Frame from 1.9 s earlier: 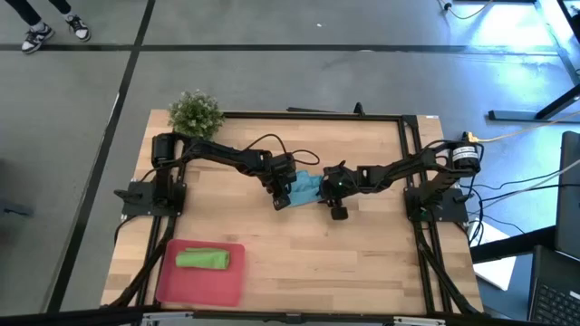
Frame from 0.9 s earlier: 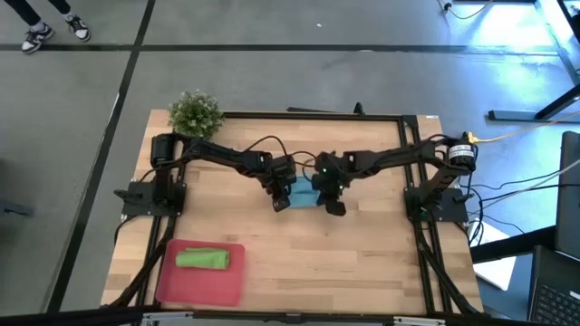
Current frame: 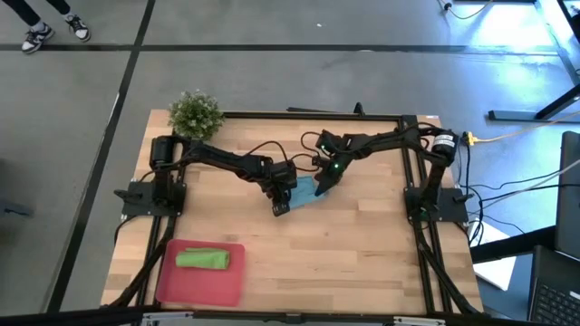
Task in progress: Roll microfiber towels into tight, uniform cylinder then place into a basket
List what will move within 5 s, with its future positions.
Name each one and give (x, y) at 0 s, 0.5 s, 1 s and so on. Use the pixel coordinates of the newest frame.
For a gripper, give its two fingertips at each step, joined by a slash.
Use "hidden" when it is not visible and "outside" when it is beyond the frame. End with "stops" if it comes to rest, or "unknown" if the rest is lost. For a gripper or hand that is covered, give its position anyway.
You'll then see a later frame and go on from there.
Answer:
blue microfiber towel: (303, 191) (301, 190) (299, 190) (297, 189) (297, 188) (296, 187) stops
robot's left gripper: (284, 206)/(284, 206) (284, 206)/(284, 206) (285, 209)/(285, 209) (286, 209)/(286, 209) (287, 207)/(287, 207) (287, 200)/(287, 200) (280, 193)/(280, 193) (279, 183)/(281, 187) (279, 172)/(281, 177) (286, 192)/(286, 198) (282, 194)/(282, 199)
robot's right gripper: (316, 195)/(316, 195) (318, 192)/(318, 192) (313, 183)/(313, 183) (310, 172)/(310, 172) (307, 173)/(307, 173) (309, 176)/(309, 176) stops

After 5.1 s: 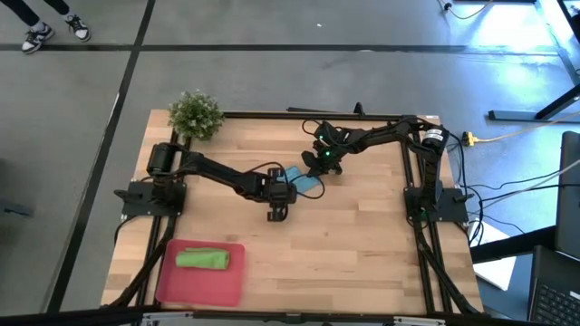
robot's left gripper: (282, 194)/(282, 199) (284, 207)/(284, 207) (285, 189)/(285, 189) (281, 181)/(281, 181) (279, 182)/(279, 182) (279, 182)/(279, 182) (279, 187)/(279, 187) (279, 197)/(279, 197) (284, 195)/(284, 195) (284, 195)/(284, 195) (282, 188)/(283, 197)
robot's right gripper: (310, 177)/(310, 177) (310, 178)/(310, 178) (310, 178)/(310, 178) (311, 178)/(311, 178) (308, 176)/(308, 177) (309, 160)/(311, 160) (328, 154)/(330, 151) (330, 177)/(330, 172) stops

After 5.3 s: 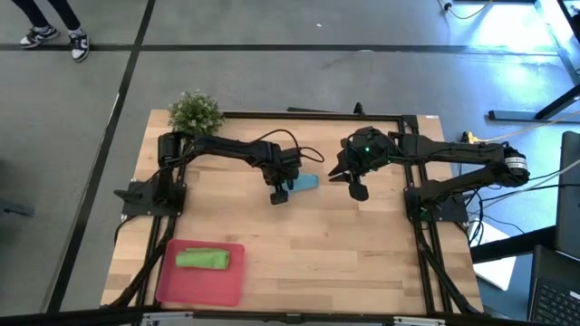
blue microfiber towel: (295, 182) (292, 180) (292, 180) (293, 181) (294, 182) (294, 181) (293, 181) (282, 188) (264, 199) (246, 211) (213, 254)
robot's left gripper: (281, 183)/(284, 200) (282, 168)/(285, 188) (294, 163)/(296, 183) (294, 169)/(295, 187) (295, 170)/(297, 189) (295, 171)/(297, 190) (296, 176)/(297, 187) (293, 188)/(293, 189) (280, 188)/(280, 189) (255, 207)/(255, 208) (217, 255)/(217, 256)

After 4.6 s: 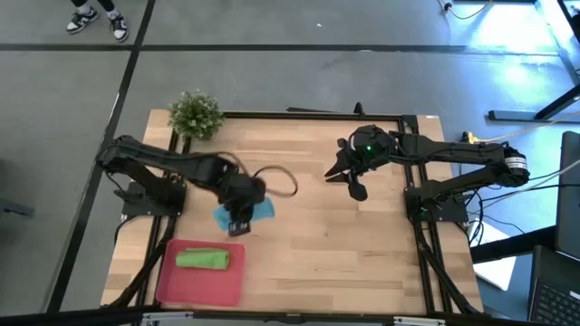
blue microfiber towel: (243, 213) (206, 264) (203, 275) (202, 272) (202, 271) (203, 270) (204, 270) (204, 272) (203, 275) (203, 279) (204, 282)
robot's left gripper: (249, 215)/(249, 215) (212, 265)/(212, 266) (208, 279)/(208, 279) (206, 272)/(206, 273) (206, 272)/(206, 273) (207, 271)/(207, 272) (210, 270)/(209, 271) (211, 267)/(208, 277) (210, 267)/(205, 284) stops
robot's right gripper: (326, 181)/(325, 176) (325, 192)/(323, 187) stops

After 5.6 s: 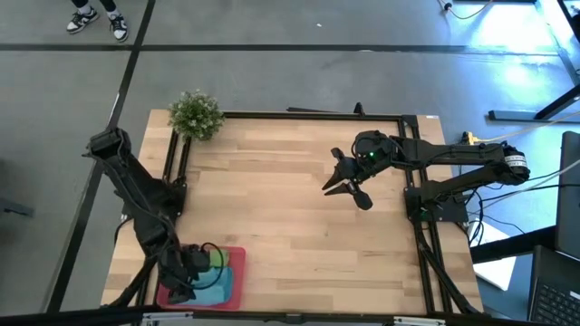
robot's left gripper: (197, 281)/(194, 298) (204, 268)/(204, 285) (209, 270)/(207, 287) (207, 278)/(203, 295) (204, 285)/(199, 302) (198, 297)/(192, 314) (205, 283)/(203, 302) (241, 215)/(244, 233) (252, 180)/(257, 197) (252, 143)/(260, 152) (244, 129)/(245, 130)
robot's right gripper: (325, 195)/(323, 190) (325, 195)/(323, 190) (325, 195)/(323, 190) (325, 195)/(323, 190) (325, 195)/(323, 190) (324, 193)/(322, 189) (324, 193)/(322, 188) (321, 189)/(320, 186) (336, 162)/(336, 162) (359, 152)/(359, 152) (400, 152)/(400, 151)

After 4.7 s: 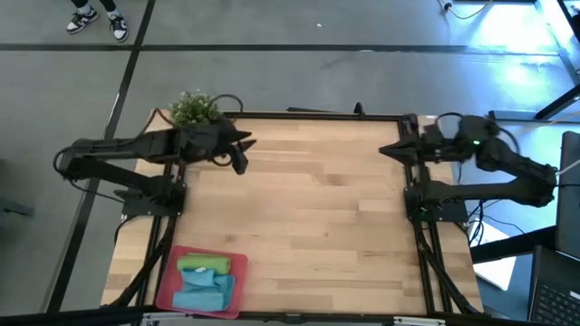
robot's left gripper: (252, 135)/(257, 142) (243, 133)/(243, 133) (232, 145)/(232, 145) (225, 163)/(225, 163) (229, 183)/(229, 183) (230, 176)/(230, 177) stops
robot's right gripper: (376, 150)/(376, 150) (400, 153)/(400, 153) (383, 163)/(383, 163) (368, 179)/(368, 179) (364, 187)/(364, 187) stops

